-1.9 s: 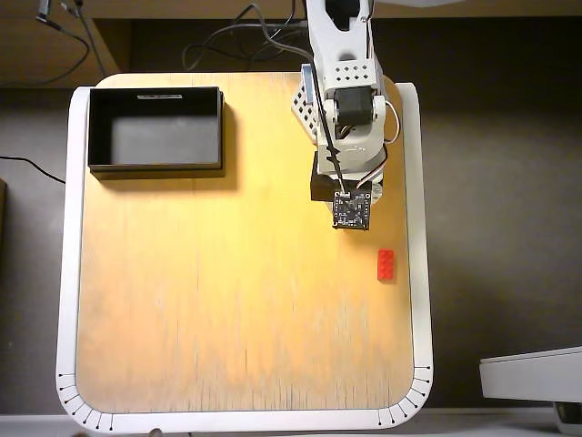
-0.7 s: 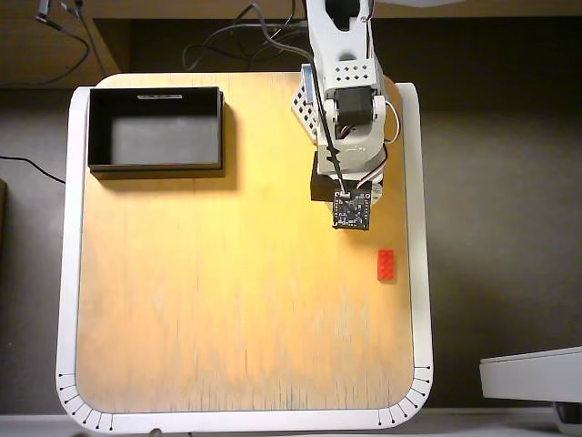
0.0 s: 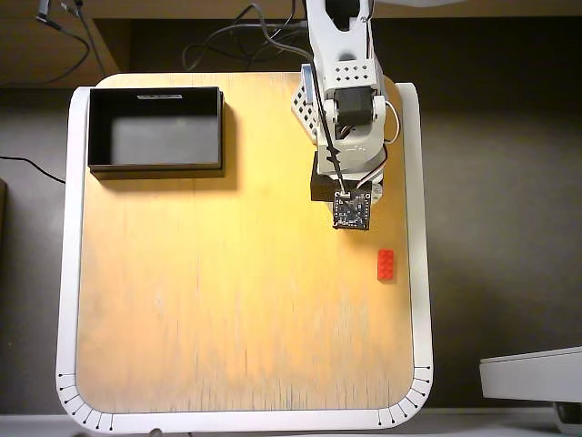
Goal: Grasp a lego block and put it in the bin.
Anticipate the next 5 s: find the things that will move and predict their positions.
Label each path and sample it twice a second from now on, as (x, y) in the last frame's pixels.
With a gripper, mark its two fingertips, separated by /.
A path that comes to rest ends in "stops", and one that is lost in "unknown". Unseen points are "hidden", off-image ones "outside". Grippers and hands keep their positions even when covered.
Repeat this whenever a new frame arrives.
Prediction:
gripper: (395, 301)/(395, 301) (397, 301)/(397, 301) (393, 302)/(393, 302) (383, 329)/(382, 329) (397, 368)/(396, 368) (434, 353)/(434, 353) (481, 360)/(472, 358) (481, 379)/(456, 373) (459, 394)/(434, 383) (468, 395)/(442, 384) (473, 400)/(447, 389)

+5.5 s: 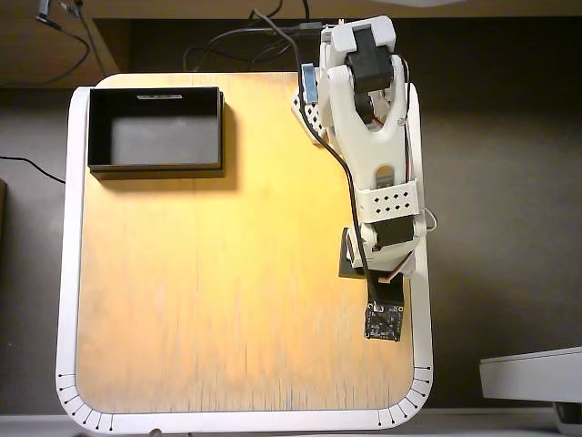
red lego block: hidden hidden hidden hidden hidden (172, 183) (122, 117) (120, 111) (139, 122) hidden hidden
gripper: (478, 401)/(451, 390) (478, 401)/(467, 397) (473, 400)/(466, 396) (448, 402)/(441, 399) (261, 382)/(259, 378) (62, 249)/(66, 248) outside outside (7, 151)/(15, 152) (18, 156)/(26, 157) (14, 154)/(41, 159)

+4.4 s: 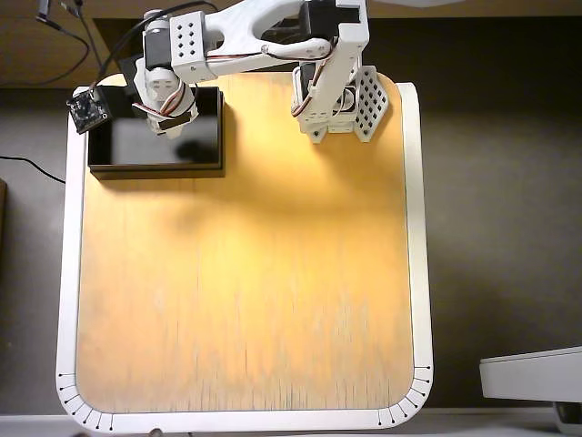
gripper: (19, 157)/(27, 158) (14, 156)/(37, 160) (2, 134)/(30, 139) (13, 158)/(15, 159) (177, 331)/(177, 331) (389, 363)/(389, 363) (433, 302)/(433, 302) (406, 295)/(406, 296) (394, 299)/(394, 299) (400, 300)/(400, 300) (399, 301)/(399, 301)

